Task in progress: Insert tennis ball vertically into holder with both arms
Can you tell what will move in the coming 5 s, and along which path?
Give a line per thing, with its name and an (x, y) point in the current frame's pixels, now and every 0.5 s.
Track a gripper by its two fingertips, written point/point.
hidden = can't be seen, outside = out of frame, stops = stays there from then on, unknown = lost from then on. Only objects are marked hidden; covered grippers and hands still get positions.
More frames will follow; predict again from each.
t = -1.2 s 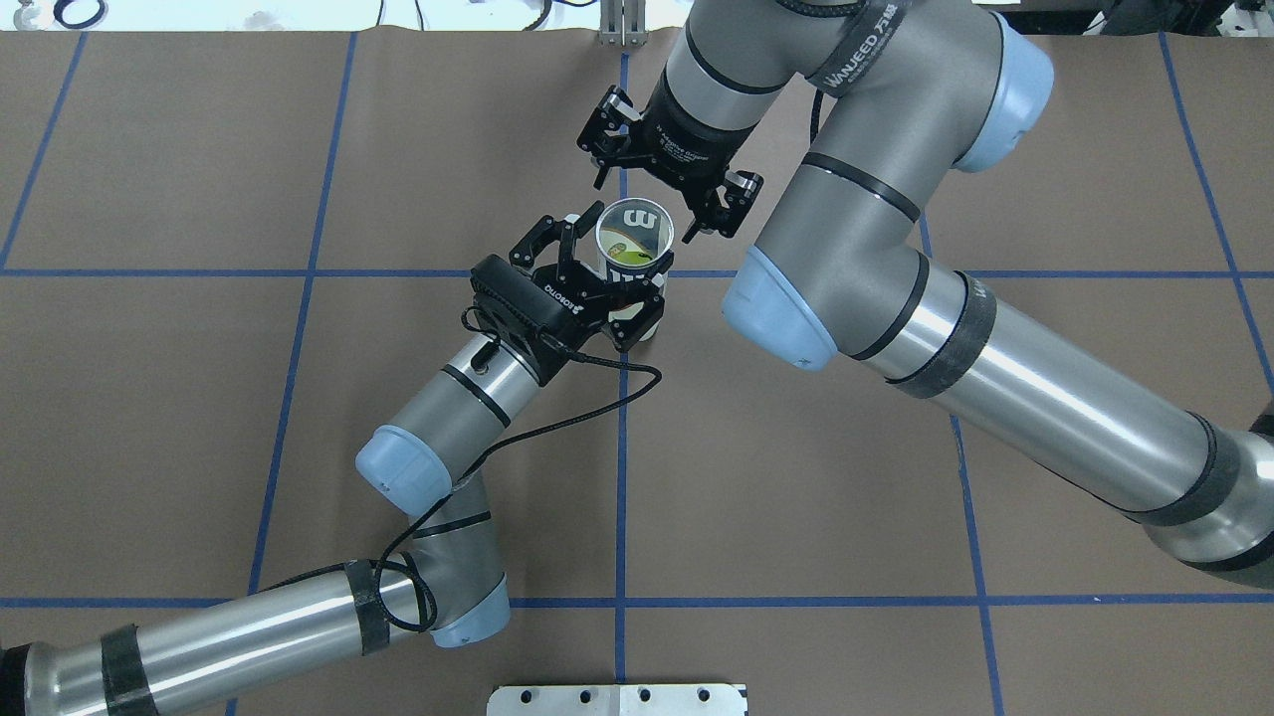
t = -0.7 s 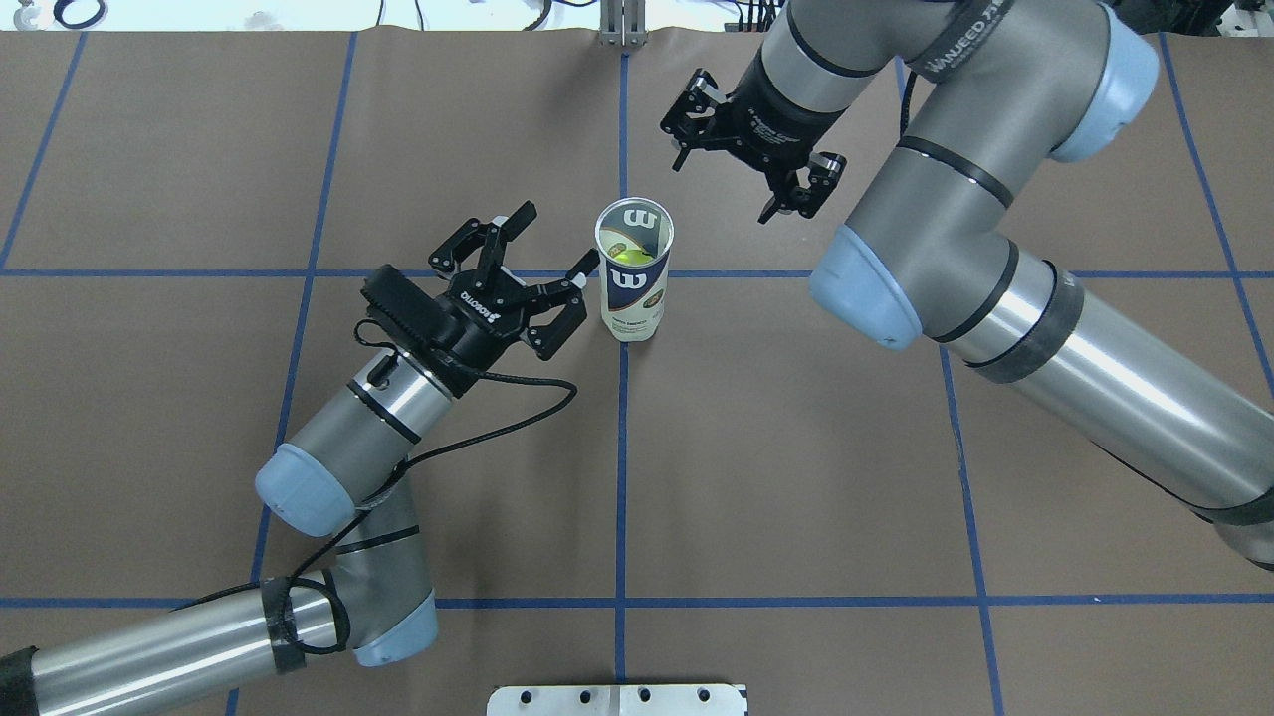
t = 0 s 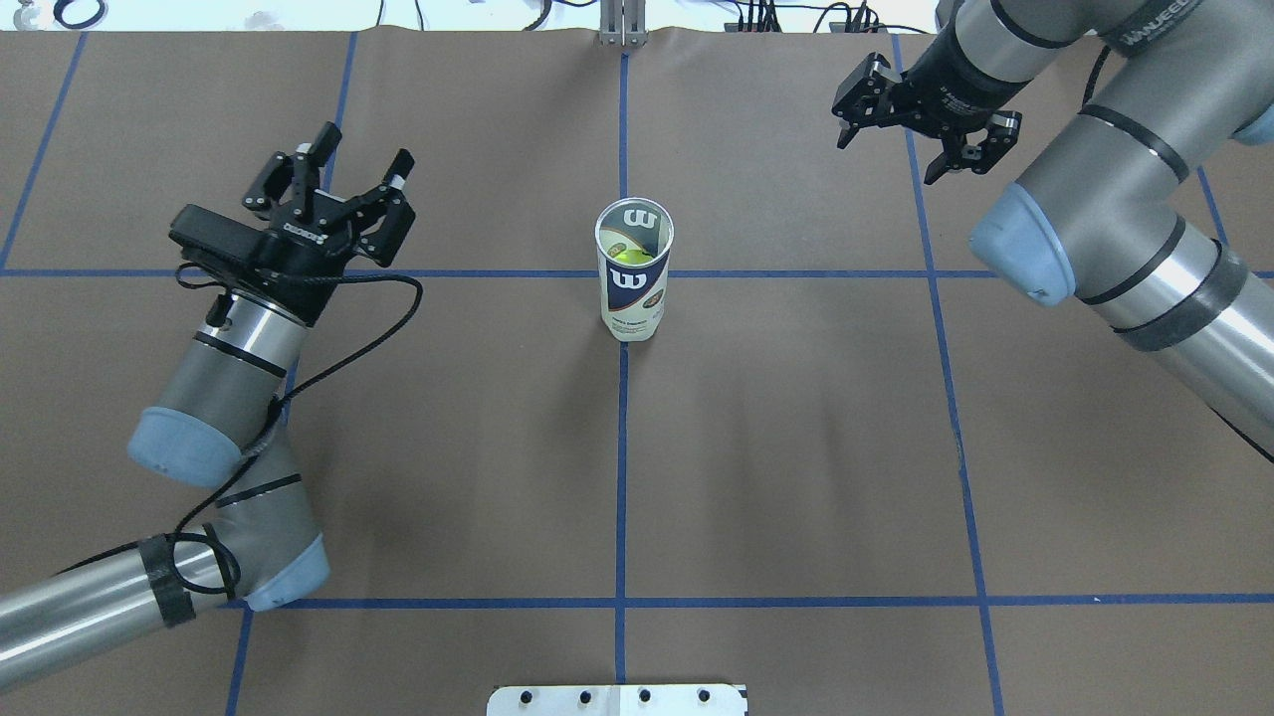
robot's left gripper: (339, 131)/(405, 155) (210, 69)/(284, 88) (146, 50)/(225, 71) (72, 66)/(149, 81) (25, 163)/(94, 163) outside/(7, 192) outside outside outside outside outside
robot's right gripper: (852, 142)/(933, 174) (937, 141)/(1022, 162) (998, 153)/(1084, 164) (1044, 172)/(1131, 178) (1119, 187)/(1206, 185) (1236, 212)/outside outside outside outside outside outside

